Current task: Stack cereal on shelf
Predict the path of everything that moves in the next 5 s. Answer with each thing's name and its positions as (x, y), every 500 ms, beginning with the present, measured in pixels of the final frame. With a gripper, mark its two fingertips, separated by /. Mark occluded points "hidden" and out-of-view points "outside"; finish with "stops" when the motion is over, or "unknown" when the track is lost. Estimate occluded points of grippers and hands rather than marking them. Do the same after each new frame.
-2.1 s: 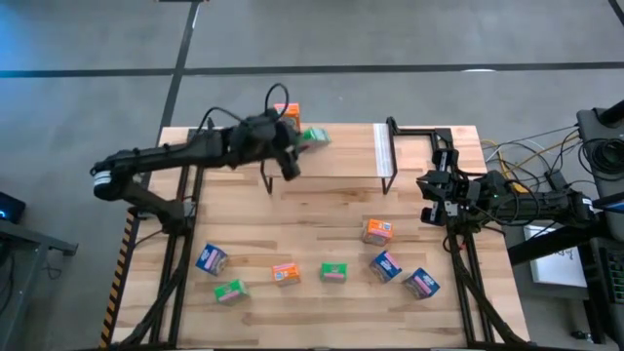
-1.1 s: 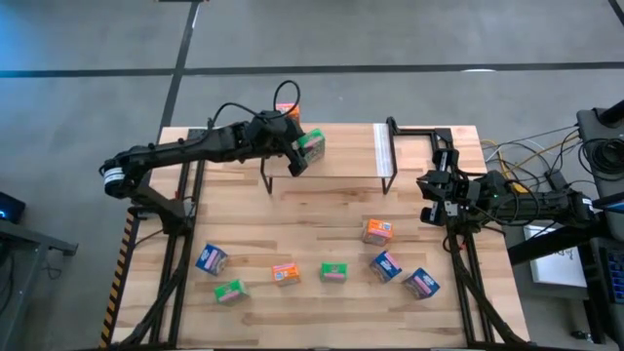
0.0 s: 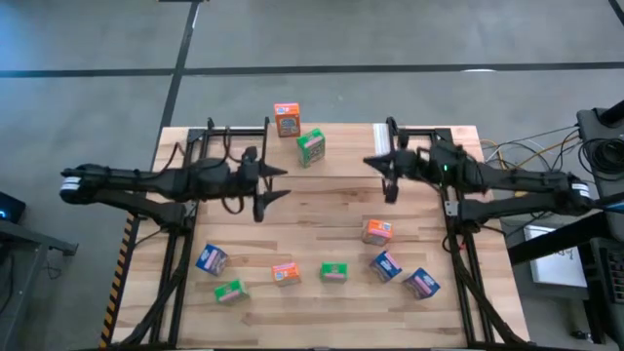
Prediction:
green cereal box: (311, 147) (311, 147) (311, 147) (311, 147) (311, 148) (312, 149) (315, 145) (322, 132) (326, 126) stops
robot's left gripper: (287, 174)/(290, 190) (276, 181)/(278, 197) stops
robot's right gripper: (362, 159)/(362, 159) (337, 139)/(337, 138) (319, 125)/(319, 125) (318, 136)/(317, 122) (314, 147)/(312, 127) (312, 152)/(310, 137) (313, 148)/(312, 139) (324, 124)/(326, 118) (326, 124)/(328, 117) (324, 128)/(327, 116) (326, 123)/(330, 111)

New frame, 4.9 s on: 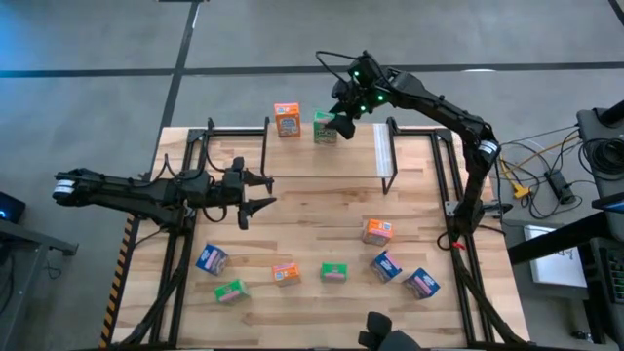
robot's right gripper: (325, 125)/(329, 113) (325, 127)/(329, 116) (333, 137)/(334, 134) (330, 159)/(330, 159) (325, 144)/(325, 144) (328, 143)/(328, 143) (323, 137)/(324, 137) (325, 136)/(325, 136) (326, 150)/(326, 150) (321, 201)/(322, 201) (339, 227)/(340, 223)

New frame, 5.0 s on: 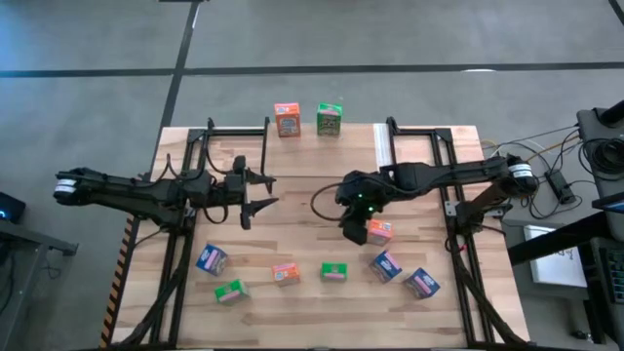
orange cereal box: (377, 232) (377, 232) (377, 232) (377, 232) (372, 226) (343, 195) (314, 164) (311, 156) (308, 152) stops
robot's left gripper: (276, 181)/(278, 198) (277, 182)/(278, 198) (279, 184)/(281, 199) (279, 184)/(281, 199) (279, 184)/(281, 199) (274, 178)/(277, 195) (265, 174)/(267, 192) stops
robot's right gripper: (339, 227)/(340, 223) (371, 234)/(374, 219) (381, 233)/(382, 218) (378, 235)/(380, 219) (376, 233)/(377, 223) (352, 220)/(352, 211) (323, 169)/(324, 159) (316, 160)/(318, 151) (312, 158)/(314, 144) (314, 153)/(317, 137) (330, 160)/(332, 154)

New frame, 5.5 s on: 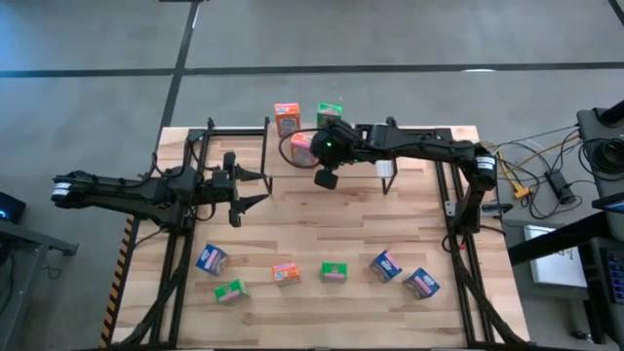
orange cereal box: (303, 150) (296, 146) (289, 143) (284, 140) (284, 140) (284, 140) (284, 140) (288, 142) stops
robot's left gripper: (267, 177)/(269, 194) (267, 177)/(269, 194) (267, 177)/(269, 194) (267, 177)/(269, 194) (273, 177)/(276, 192) (267, 141)/(270, 145) (267, 131)/(267, 131) (274, 138)/(274, 138) (272, 141)/(272, 141) (280, 159)/(280, 159) (284, 169)/(284, 169)
robot's right gripper: (317, 155)/(317, 155) (305, 145)/(305, 145) (298, 140)/(298, 140) (300, 135)/(300, 135) (314, 158)/(314, 158) (335, 158)/(335, 158) (342, 153)/(342, 153) (341, 154)/(341, 154) (342, 156)/(342, 156) (338, 160)/(338, 160) (314, 162)/(314, 162)

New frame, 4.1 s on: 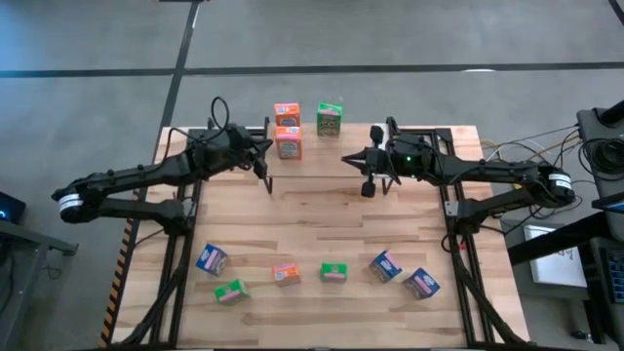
robot's left gripper: (272, 143)/(272, 143) (281, 163)/(281, 163) (285, 170)/(285, 170) (285, 165)/(285, 165) (285, 159)/(285, 159) (283, 156)/(283, 156) (283, 155)/(283, 155) (282, 154)/(282, 154) (282, 154)/(282, 154) (282, 153)/(282, 153) (283, 161)/(283, 161)
robot's right gripper: (341, 159)/(341, 159) (334, 161)/(334, 161) (308, 161)/(308, 161) (297, 157)/(297, 157) (299, 153)/(299, 153) (299, 153)/(299, 153) (298, 152)/(298, 152) (298, 149)/(298, 149) (298, 148)/(298, 148) (298, 147)/(298, 147) (303, 163)/(303, 163)

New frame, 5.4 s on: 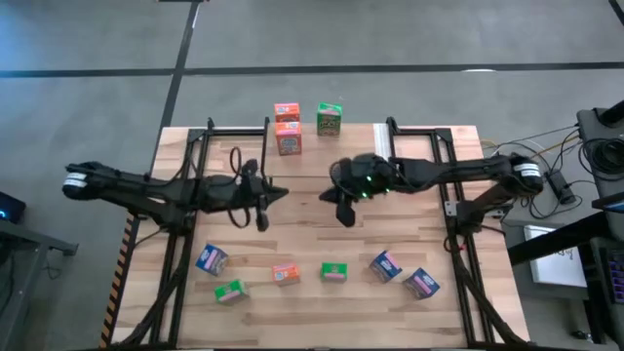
green cereal box: (333, 272) (333, 272) (333, 272) (333, 272) (333, 272) (333, 272) (333, 273) (333, 267) (333, 226) (333, 161) (331, 147)
robot's left gripper: (288, 192)/(288, 192) (288, 206)/(288, 206) (288, 207)/(288, 207) (288, 207)/(288, 207) (288, 206)/(288, 206) (288, 206)/(288, 206) (288, 206)/(288, 206) (282, 200)/(282, 200) stops
robot's right gripper: (319, 198)/(319, 198) (328, 230)/(328, 230) (349, 261)/(349, 261) (345, 268)/(345, 264) (336, 282)/(337, 262) (335, 278)/(336, 258) (335, 281)/(336, 262) (334, 277)/(333, 266) (339, 230)/(339, 218) (336, 161)/(337, 150) (333, 146)/(333, 135)

